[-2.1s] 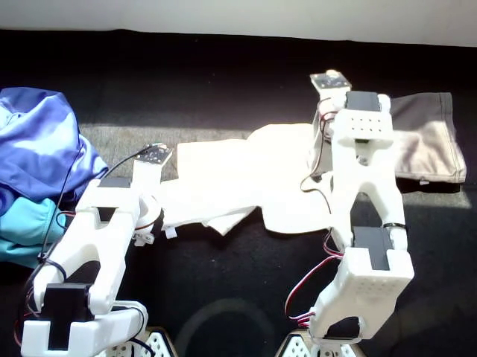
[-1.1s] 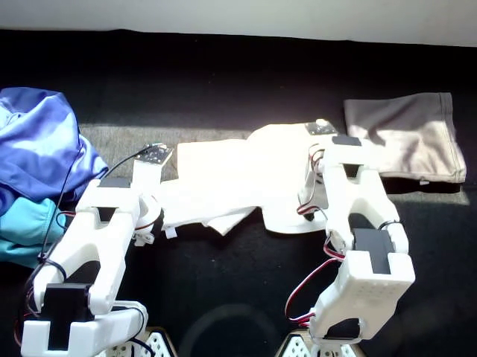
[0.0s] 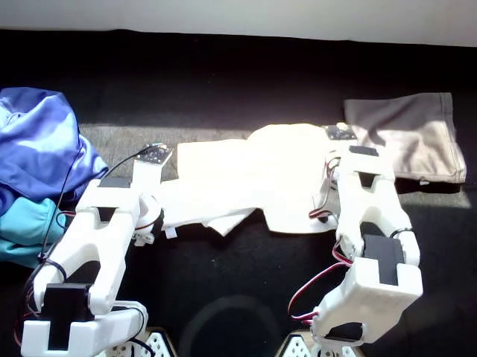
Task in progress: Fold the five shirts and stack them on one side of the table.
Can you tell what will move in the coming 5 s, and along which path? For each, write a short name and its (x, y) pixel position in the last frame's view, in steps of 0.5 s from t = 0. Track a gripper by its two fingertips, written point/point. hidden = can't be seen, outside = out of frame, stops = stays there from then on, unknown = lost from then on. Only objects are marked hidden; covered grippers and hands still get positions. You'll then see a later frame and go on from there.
white printed T-shirt: (252, 179) (253, 177) (256, 166) (262, 141) (272, 137) (275, 181) (268, 195) (266, 200) (266, 199) (268, 187) (272, 156)
left gripper: (148, 221)/(153, 222) (147, 210)/(152, 211) (144, 177)/(150, 179) (135, 120)/(142, 122) (115, 109)/(123, 111) (162, 173)/(168, 176) (179, 218)/(185, 221) (182, 235)/(188, 238) (178, 224)/(183, 227) (166, 150)/(172, 152) (121, 125)/(130, 127)
right gripper: (323, 222)/(341, 219) (341, 199)/(347, 199) (372, 147)/(378, 148) (411, 72)/(419, 73) (449, 40)/(459, 43) (410, 110)/(417, 112) (370, 171)/(376, 172) (356, 193)/(362, 193) (357, 192)/(363, 192) (393, 128)/(401, 129) (443, 65)/(455, 69)

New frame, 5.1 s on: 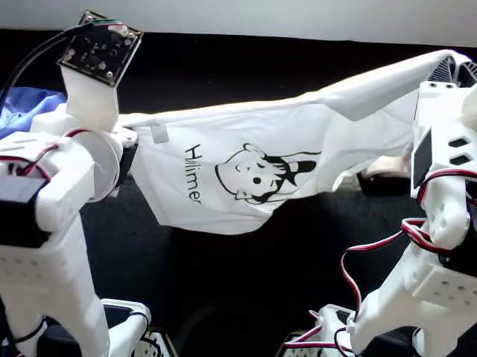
white printed T-shirt: (272, 151) (271, 144) (265, 141) (251, 162) (257, 173) (271, 180) (278, 191) (274, 206) (263, 219) (259, 254) (256, 217)
left gripper: (115, 123)/(124, 125) (95, 101)/(105, 103) (41, 91)/(53, 93) (19, 88)/(31, 90) (49, 88)/(61, 91) (65, 89)/(76, 93) (57, 98)/(69, 102) (38, 117)/(51, 121) (0, 148)/(11, 152) (1, 155)/(15, 160) (50, 130)/(62, 134)
right gripper: (450, 57)/(462, 62) (457, 53)/(469, 57) outside (472, 88)/(476, 90) (459, 100)/(470, 103) outside outside outside outside outside outside

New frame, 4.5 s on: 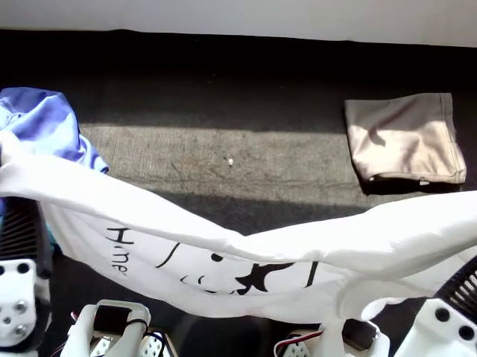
white printed T-shirt: (259, 254) (256, 217) (252, 179) (252, 150) (258, 145) (259, 161) (259, 174) (259, 182) (259, 190) (258, 195) (256, 196)
left gripper: (1, 155)/(15, 160) (50, 130)/(62, 134) (99, 105)/(108, 107) (132, 76)/(139, 78) (142, 62)/(149, 64) (152, 88)/(158, 90) (151, 127)/(156, 129) (148, 160)/(153, 162) (148, 186)/(154, 187) (143, 192)/(148, 193) (139, 197)/(150, 201)
right gripper: outside outside outside (385, 41)/(392, 42) (375, 43)/(381, 44) (363, 78)/(368, 78) (356, 129)/(362, 129) (354, 180)/(360, 180) (352, 227)/(358, 227) (336, 258)/(342, 258) (328, 270)/(340, 268)

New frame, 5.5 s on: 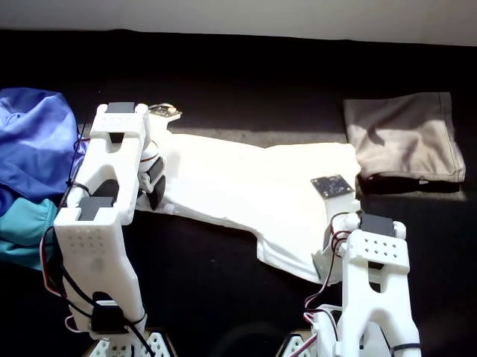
white printed T-shirt: (256, 196) (255, 196) (254, 196) (252, 194) (248, 191) stops
left gripper: (135, 202)/(154, 209) (126, 168)/(146, 175) (140, 141)/(157, 146) (136, 148)/(153, 150) (116, 142)/(130, 143) (108, 139)/(121, 140) (109, 140)/(121, 140) (111, 139)/(123, 140) (136, 156)/(148, 158) (151, 187)/(163, 189) (151, 200)/(164, 202)
right gripper: (323, 277)/(343, 273) (336, 243)/(357, 240) (344, 199)/(361, 195) (333, 194)/(344, 190) (338, 176)/(348, 174) (341, 169)/(350, 168) (342, 168)/(351, 167) (343, 162)/(352, 161) (327, 173)/(337, 171) (297, 219)/(314, 212) (285, 246)/(306, 235)

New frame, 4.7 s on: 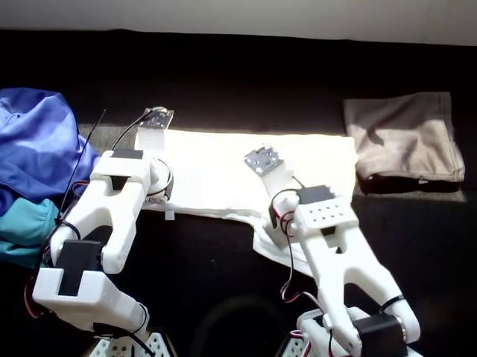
white printed T-shirt: (250, 189) (250, 189) (250, 189) (250, 189) (250, 189) (250, 189) (250, 189) (250, 189) (249, 184) (245, 172) (244, 171)
right gripper: (285, 241)/(306, 231) (285, 249)/(307, 237) (285, 257)/(309, 244) (285, 266)/(310, 251) (285, 267)/(311, 252) (284, 269)/(310, 254) (285, 273)/(303, 261) (291, 272)/(297, 268) (303, 241)/(309, 238) (295, 181)/(300, 178) (294, 166)/(305, 162)

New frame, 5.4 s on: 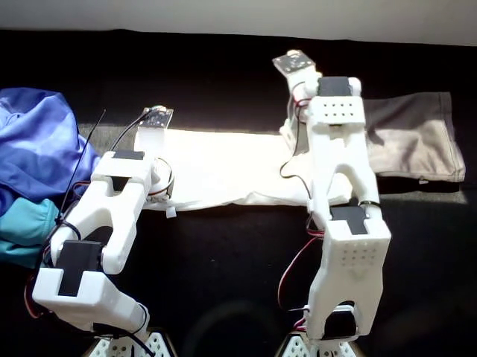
left gripper: (152, 200)/(165, 202) (152, 200)/(165, 202) (152, 200)/(165, 202) (152, 200)/(165, 202) (152, 200)/(165, 202) (152, 200)/(165, 202) (152, 200)/(165, 202) (152, 200)/(165, 202) (143, 189)/(160, 191) (132, 176)/(154, 177) (125, 167)/(151, 168)
right gripper: (294, 154)/(308, 149) (261, 164)/(277, 158) (264, 166)/(278, 161) (267, 170)/(281, 165) (265, 170)/(279, 165) (260, 163)/(274, 157) (235, 199)/(248, 192) (227, 179)/(240, 170) (275, 189)/(287, 184) (335, 211)/(348, 210) (375, 226)/(388, 227)

